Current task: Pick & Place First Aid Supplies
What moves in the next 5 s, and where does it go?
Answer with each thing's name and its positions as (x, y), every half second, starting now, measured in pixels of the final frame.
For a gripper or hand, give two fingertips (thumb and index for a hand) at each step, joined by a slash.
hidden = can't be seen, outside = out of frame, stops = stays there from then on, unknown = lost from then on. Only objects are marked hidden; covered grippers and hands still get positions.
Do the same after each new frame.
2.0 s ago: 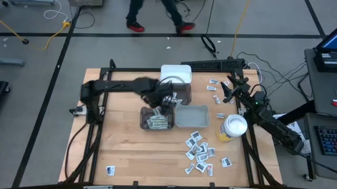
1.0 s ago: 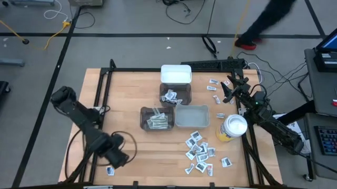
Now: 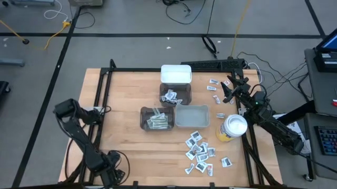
robot's left gripper: (105, 169)/(116, 176) (108, 171)/(118, 178) (113, 174)/(115, 176) (118, 170)/(118, 170) (112, 160)/(112, 160) (126, 143)/(126, 143) (149, 111)/(149, 111) (167, 92)/(167, 92) (169, 95)/(169, 95) (166, 87)/(171, 93) (156, 89)/(161, 97)

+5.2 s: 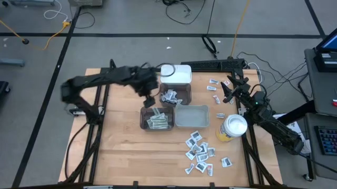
robot's left gripper: (152, 93)/(156, 103) (141, 99)/(141, 110) (131, 98)/(130, 110) (131, 101)/(130, 112) (134, 105)/(132, 116) stops
robot's right gripper: (221, 82)/(227, 77) (221, 82)/(227, 77) (221, 82)/(227, 77) (221, 82)/(227, 77) (221, 82)/(227, 77) (221, 82)/(227, 77) (221, 82)/(227, 77) (225, 77)/(232, 72) (222, 66)/(228, 65) (222, 60)/(229, 63) (227, 72)/(236, 74)

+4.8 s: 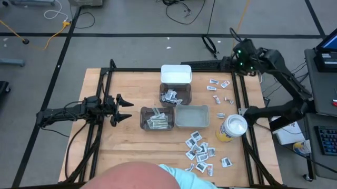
small crumpled packet: (229, 100) (229, 100) (229, 100) (229, 101) (228, 102) (229, 102) (233, 96) (232, 91) (217, 83) (204, 73) hidden
robot's right gripper: (226, 66)/(235, 68) (226, 79)/(235, 78) (224, 94)/(231, 91) (221, 99)/(229, 96) (224, 101)/(230, 99) (227, 100)/(227, 100) (230, 90)/(230, 90) (236, 90)/(236, 90) (218, 79)/(218, 79) (191, 64)/(191, 64) (177, 72)/(177, 72)

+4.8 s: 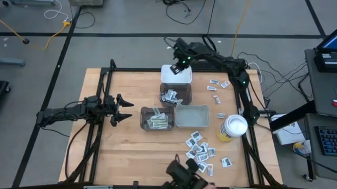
robot's right gripper: (178, 67)/(178, 67) (176, 74)/(177, 74) (176, 74)/(181, 70) (189, 73)/(195, 68) (197, 86)/(203, 81) (206, 115)/(211, 108) (207, 146)/(213, 139) (210, 171)/(218, 165) (207, 173)/(215, 168) (206, 170)/(213, 167) (210, 171)/(212, 170)

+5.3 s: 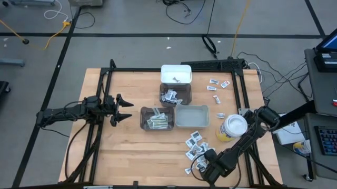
human hand: outside outside outside outside outside outside (181, 188)/(199, 176) (178, 187)/(194, 170) (179, 187)/(194, 174) stops
robot's right gripper: (211, 171)/(211, 171) (212, 165)/(212, 165) (214, 160)/(214, 160) (198, 127)/(198, 127) (186, 87)/(186, 87) (180, 76)/(180, 76) (180, 76)/(181, 76) (180, 76)/(182, 72) (178, 74)/(181, 72) (179, 79)/(182, 77) (178, 78)/(181, 75)

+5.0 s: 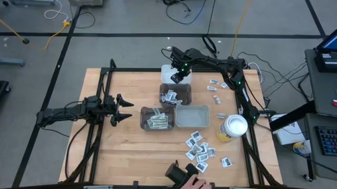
robot's right gripper: (178, 78)/(181, 75) (188, 73)/(189, 68) (195, 105)/(195, 100) (201, 138)/(201, 132) (208, 152)/(207, 146) (207, 157)/(205, 152) (206, 161)/(205, 156) (207, 161)/(206, 156) (206, 159)/(206, 158) (207, 158)/(207, 158) (211, 146)/(211, 146)

